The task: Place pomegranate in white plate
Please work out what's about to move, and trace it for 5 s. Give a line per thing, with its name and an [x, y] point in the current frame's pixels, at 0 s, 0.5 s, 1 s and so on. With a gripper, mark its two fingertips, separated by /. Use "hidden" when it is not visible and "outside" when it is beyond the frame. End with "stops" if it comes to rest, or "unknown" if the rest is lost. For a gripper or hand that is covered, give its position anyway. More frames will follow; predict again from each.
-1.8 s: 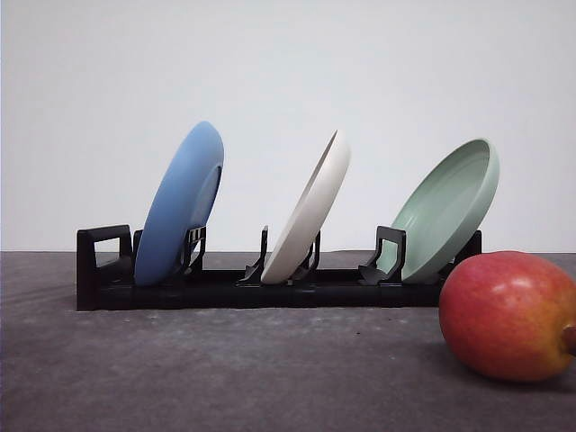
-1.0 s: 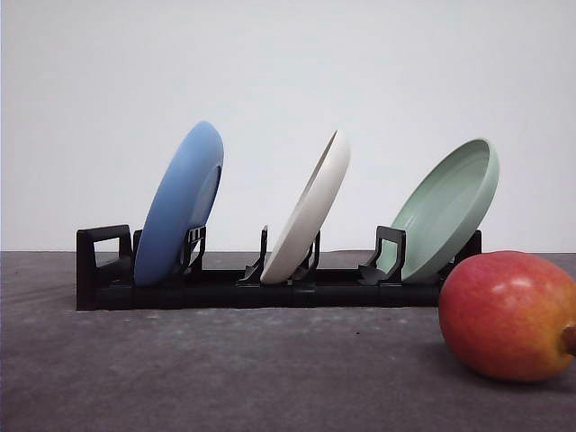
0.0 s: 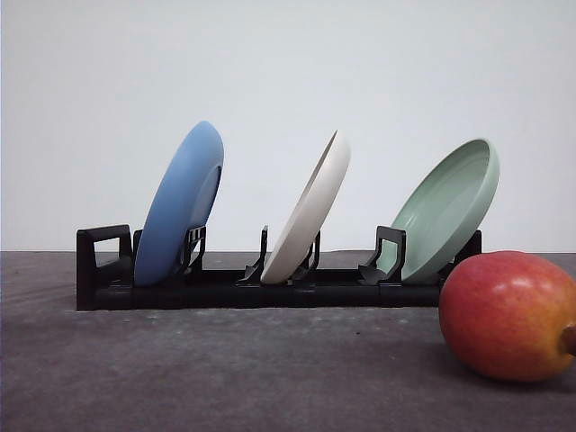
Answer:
white plate: [306, 208] [306, 208] [306, 208] [306, 208] [306, 208] [307, 205] [310, 121] [251, 75] [178, 146] [182, 290] [194, 354]
left gripper: outside outside [215, 74]/[277, 4] [273, 120]/[340, 80] [316, 167]/[383, 155] [333, 171]/[359, 171] [337, 64]/[354, 66] outside [231, 119]/[249, 139] [261, 286]/[273, 307] [257, 330]/[325, 411]

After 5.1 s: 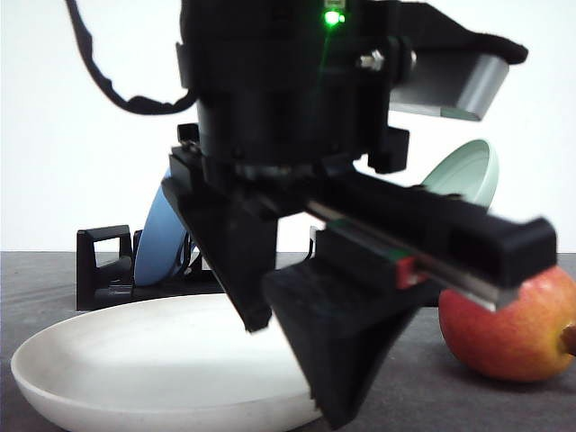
red pomegranate: [510, 316] [510, 316] [510, 316] [511, 316] [512, 317] [479, 292] [315, 211] [205, 294] [206, 308] [205, 312] [209, 312]
right gripper: outside outside outside outside outside [434, 299]/[521, 294] [259, 212]/[364, 229] [138, 301]/[266, 315] [131, 314]/[271, 337] [162, 202]/[290, 240] outside

